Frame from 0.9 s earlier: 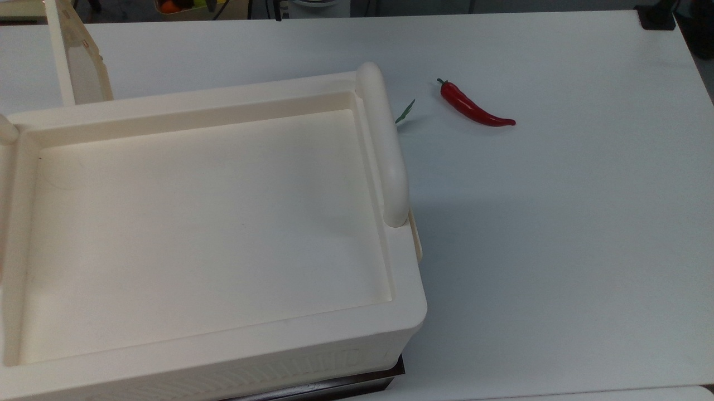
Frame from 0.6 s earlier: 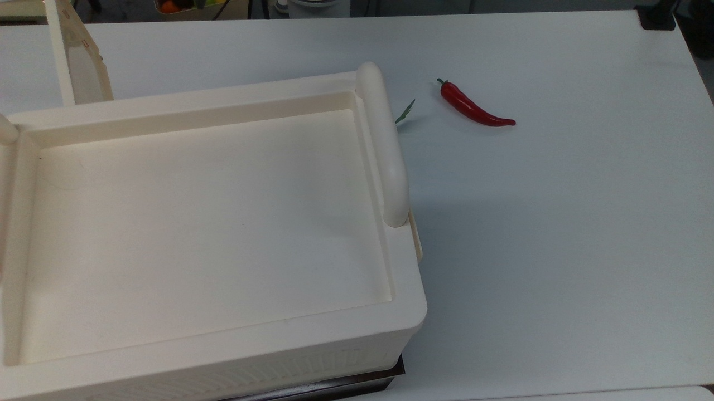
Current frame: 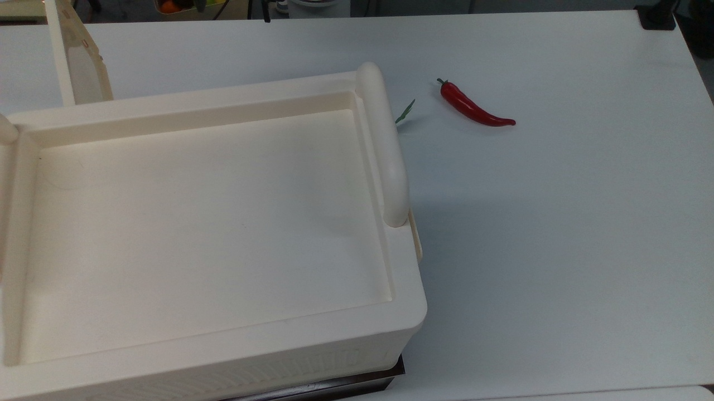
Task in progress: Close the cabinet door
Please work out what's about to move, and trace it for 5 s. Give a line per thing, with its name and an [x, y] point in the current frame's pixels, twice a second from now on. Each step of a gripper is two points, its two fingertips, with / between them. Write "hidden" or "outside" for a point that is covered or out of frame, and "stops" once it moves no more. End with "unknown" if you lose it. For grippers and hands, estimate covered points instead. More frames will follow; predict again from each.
cream cabinet door: [84, 71] [84, 71] [84, 71] [84, 71] [84, 71] [84, 71] [87, 71] [133, 72] [185, 88] [209, 110] hidden
black Robotiq gripper: [249, 19]/[268, 21] [230, 22]/[252, 25] [199, 13]/[229, 17] outside outside [3, 22]/[11, 22] [29, 47]/[39, 47] [95, 60]/[102, 59] [172, 64]/[181, 62] [221, 73]/[233, 71] [246, 111]/[258, 109]

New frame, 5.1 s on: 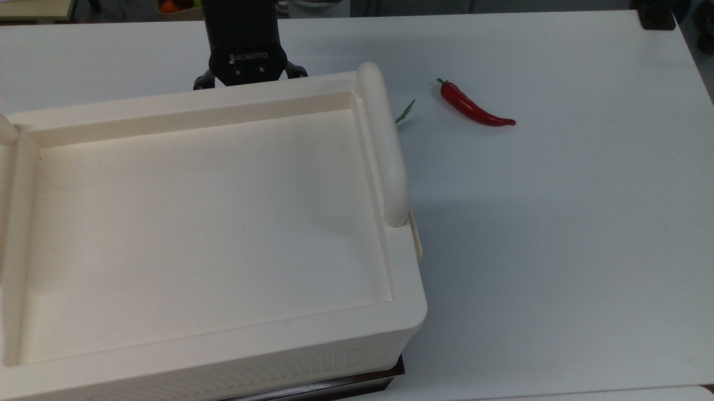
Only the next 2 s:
black Robotiq gripper: [249, 118]/[261, 117] [250, 118]/[262, 117] [249, 92]/[262, 91] [271, 54]/[281, 54] [254, 43]/[299, 48]

